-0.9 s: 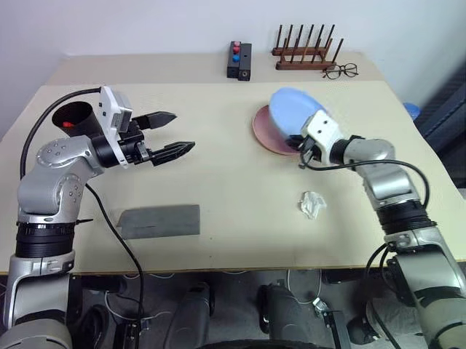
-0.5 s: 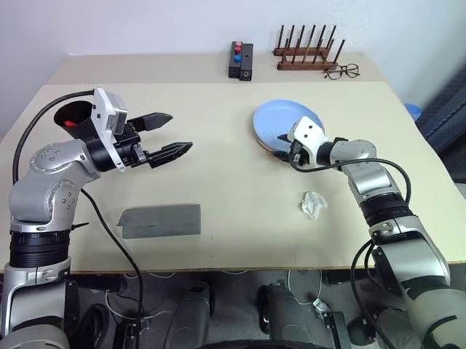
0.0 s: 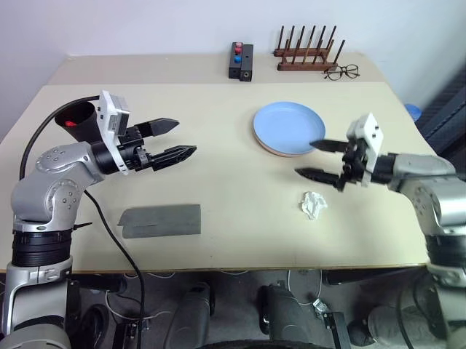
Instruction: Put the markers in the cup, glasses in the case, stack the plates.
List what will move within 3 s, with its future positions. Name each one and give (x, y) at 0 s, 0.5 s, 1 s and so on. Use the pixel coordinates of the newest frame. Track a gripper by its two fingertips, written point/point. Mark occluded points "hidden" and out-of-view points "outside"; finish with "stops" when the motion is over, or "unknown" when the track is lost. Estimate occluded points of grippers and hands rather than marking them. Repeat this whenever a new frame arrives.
crumpled white tissue: (313, 204) (313, 204) (308, 183) (297, 132) (302, 132) stops
left gripper: (180, 123)/(197, 148) (188, 122)/(203, 147) (189, 121)/(204, 147) (183, 116)/(202, 140) (176, 118)/(197, 141) (173, 133)/(189, 159) (171, 143)/(183, 172)
right gripper: (309, 143)/(294, 169) (317, 183)/(303, 209) (311, 181)/(306, 190) (297, 132)/(293, 136) (311, 91)/(290, 111) (321, 122)/(303, 150) (325, 150)/(312, 182)

